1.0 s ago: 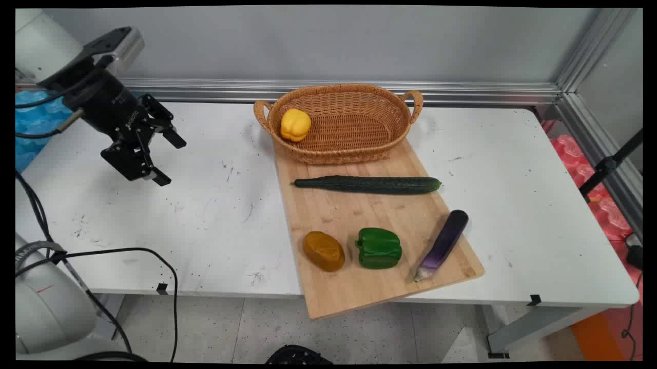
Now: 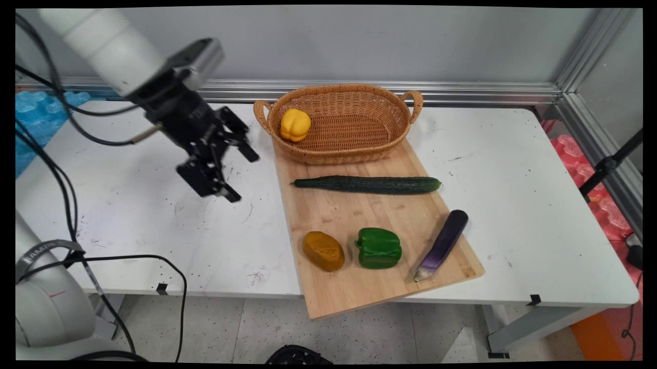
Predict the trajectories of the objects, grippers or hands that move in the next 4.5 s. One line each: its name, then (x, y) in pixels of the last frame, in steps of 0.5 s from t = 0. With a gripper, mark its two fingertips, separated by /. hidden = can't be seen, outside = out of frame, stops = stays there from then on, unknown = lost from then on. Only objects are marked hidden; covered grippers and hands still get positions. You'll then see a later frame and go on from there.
brown potato: (323, 251) (323, 251) (323, 251) (324, 250) (323, 243) (309, 217) (308, 183) (320, 142) (332, 102) (345, 92)
robot gripper: (238, 199)/(257, 159) (269, 225)/(293, 185) (294, 248)/(321, 211) (308, 259)/(334, 227) (314, 254)/(327, 228) (300, 229)/(311, 203) (302, 195)/(309, 172) (318, 155)/(319, 135) (334, 114)/(330, 98) (348, 103)/(341, 88)

